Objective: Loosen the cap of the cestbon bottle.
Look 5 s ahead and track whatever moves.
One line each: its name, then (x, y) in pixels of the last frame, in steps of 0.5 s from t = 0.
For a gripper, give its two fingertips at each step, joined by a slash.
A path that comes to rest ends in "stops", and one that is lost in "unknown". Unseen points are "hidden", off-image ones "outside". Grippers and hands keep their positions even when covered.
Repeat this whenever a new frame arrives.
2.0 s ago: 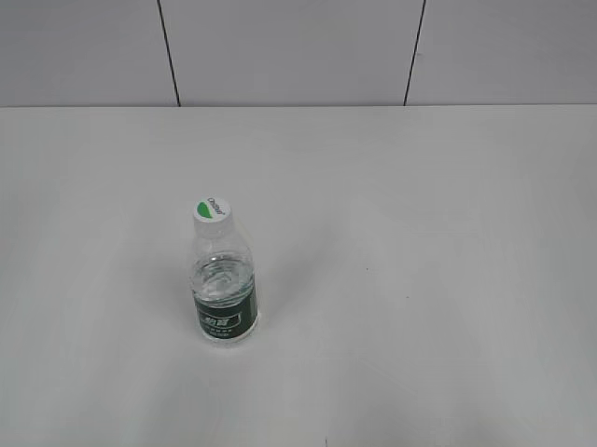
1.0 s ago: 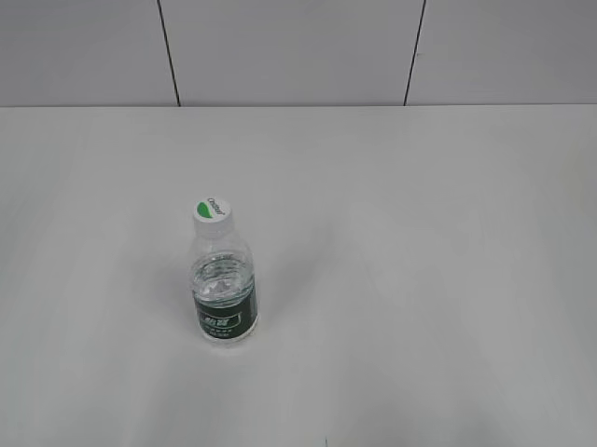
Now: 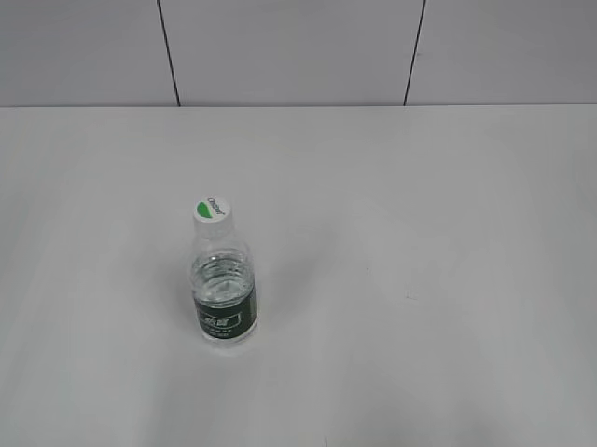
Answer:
robot's left gripper: outside outside outside outside (40, 178)/(83, 186) (116, 231)/(148, 251) (164, 274)/(182, 312) (166, 254)/(192, 300) (183, 279)/(207, 319) (203, 261)/(222, 303) (217, 262)/(233, 304)

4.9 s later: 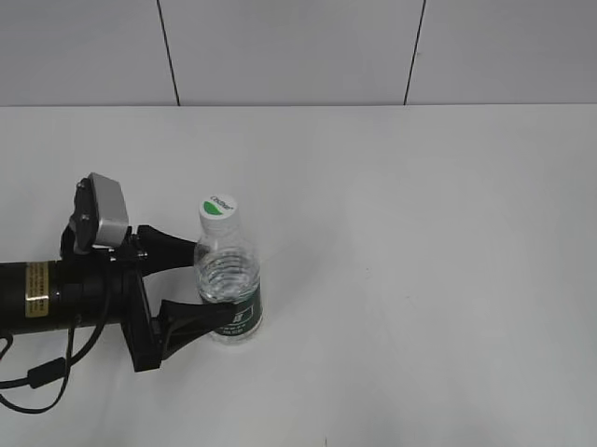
clear water bottle with green label: (228, 274) (228, 274) (231, 265) (241, 242) (250, 220) (288, 228) (331, 243) (366, 255) (370, 259) stops
white and green bottle cap: (218, 210) (218, 210) (221, 202) (229, 182) (238, 162) (283, 169) (335, 180) (377, 190) (378, 194) (378, 195) (381, 199)
robot's left gripper: (214, 261)/(230, 303) (231, 273)/(248, 315) (231, 279)/(246, 316) (234, 281)/(246, 310) (254, 238)/(264, 268) (321, 211)/(332, 242) (370, 245)/(383, 276) (363, 266)/(377, 295) (368, 272)/(381, 301) (368, 271)/(382, 300) (370, 277)/(382, 307)
robot's right gripper: outside outside outside outside outside outside outside outside outside (443, 136)/(481, 122) (382, 174)/(419, 163)

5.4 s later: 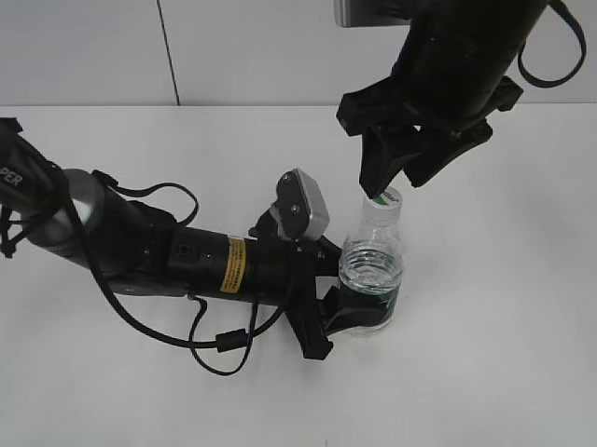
robot's right gripper: (369, 191)/(405, 181) (365, 200)/(401, 190) (365, 201)/(402, 192) (371, 222)/(407, 212) (365, 208)/(402, 199) (365, 209)/(402, 200) (366, 214)/(395, 207) (383, 218)/(393, 198) (400, 217)/(385, 192) (389, 203)/(384, 154) (362, 181)/(410, 171)

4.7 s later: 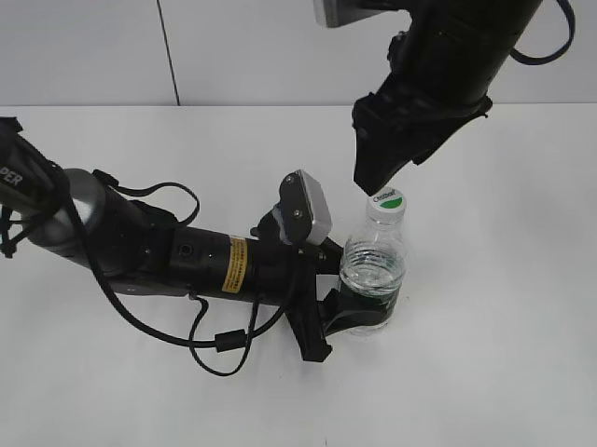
robot's right gripper: (369, 188)/(404, 159) (369, 204)/(417, 194) (362, 220)/(409, 211) (370, 218)/(400, 213) (377, 224)/(394, 206) (402, 223)/(383, 198) (391, 216)/(377, 177) (355, 205)/(370, 164) (344, 184)/(402, 177) (360, 214)/(411, 207) (371, 213)/(401, 208)

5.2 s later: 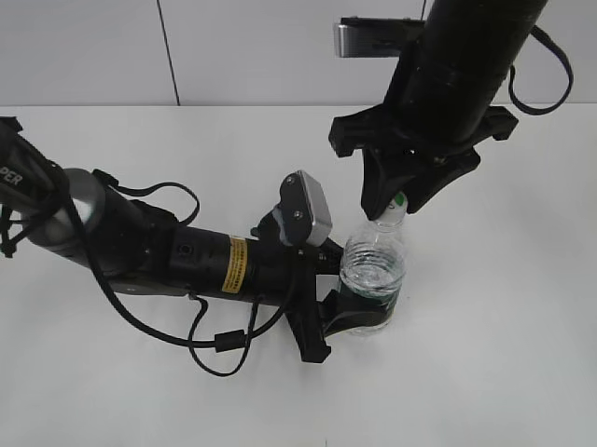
clear water bottle with green label: (373, 266) (373, 266) (373, 266) (373, 266) (373, 266) (372, 263) (365, 244) (360, 232) stops
white and green bottle cap: (388, 203) (387, 201) (394, 158) (436, 133) (496, 124) (545, 157) (487, 226) (471, 245) (464, 247) stops
robot's left gripper: (371, 278)/(381, 311) (371, 278)/(381, 312) (371, 278)/(381, 312) (371, 278)/(381, 312) (371, 279)/(381, 312) (371, 277)/(381, 310) (362, 254)/(377, 283) (357, 242)/(374, 269) (357, 242)/(374, 269) (350, 236)/(374, 276) (295, 238)/(307, 279)
robot's right gripper: (372, 214)/(400, 207) (395, 221)/(379, 195) (399, 185)/(381, 158) (403, 159)/(394, 129) (504, 121)/(530, 111) (531, 164)/(557, 160) (469, 234)/(491, 232) (461, 244)/(483, 242) (448, 246)/(493, 241) (451, 252)/(494, 247) (458, 233)/(502, 228)

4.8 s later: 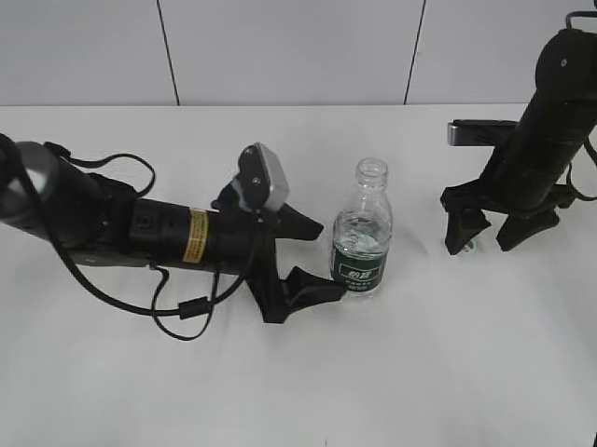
robot's left gripper: (329, 241)/(344, 282) (245, 227)/(257, 266) (110, 175)/(148, 203) outside/(22, 219) outside outside outside outside stops
robot's right gripper: (454, 252)/(498, 248) (464, 204)/(509, 196) (491, 139)/(536, 124) (542, 125)/(592, 105) (554, 96)/outside outside outside outside stops

